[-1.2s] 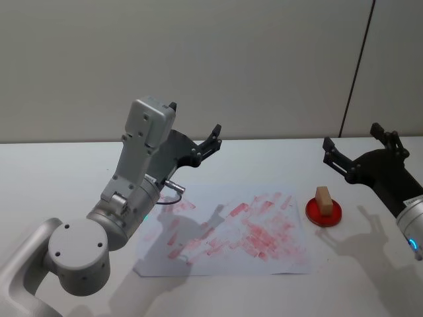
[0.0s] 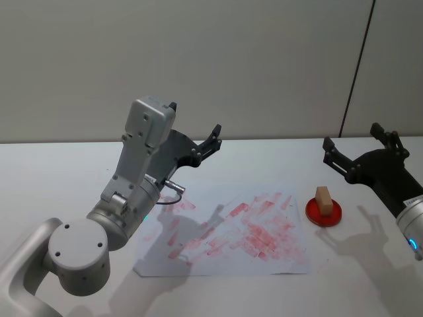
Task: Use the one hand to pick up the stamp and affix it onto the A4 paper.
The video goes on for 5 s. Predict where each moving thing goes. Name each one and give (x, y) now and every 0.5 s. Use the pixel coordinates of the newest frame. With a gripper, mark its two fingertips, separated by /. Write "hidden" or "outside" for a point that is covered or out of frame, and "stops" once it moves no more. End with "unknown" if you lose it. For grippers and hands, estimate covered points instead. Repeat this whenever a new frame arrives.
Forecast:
wooden stamp: (324, 201) (324, 201) (324, 201) (324, 201) (324, 201) (324, 201) (324, 201) (320, 197) (310, 190) (280, 175) (240, 190)
robot's right gripper: (328, 142)/(373, 128) (329, 148)/(373, 134) (335, 174)/(380, 163) (332, 193)/(375, 183) (317, 203)/(358, 192) (305, 202)/(343, 191) (305, 199)/(329, 192) (312, 197)/(320, 195) (303, 184)/(311, 181) (271, 168)/(279, 164) (230, 189)/(237, 185)

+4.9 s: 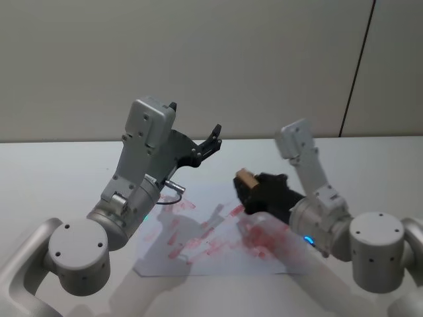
wooden stamp: (247, 184) (227, 213) (223, 224) (228, 199) (257, 180) (293, 180) (309, 187) (316, 197) (321, 204) stops
robot's right gripper: (237, 182)/(244, 177) (216, 217)/(223, 212) (216, 228)/(223, 223) (218, 203)/(225, 198) (243, 170)/(251, 166) (286, 180)/(294, 176) (301, 185)/(309, 181) (311, 199)/(319, 195) (312, 205)/(324, 199) (305, 210)/(332, 197) (300, 202)/(335, 186)

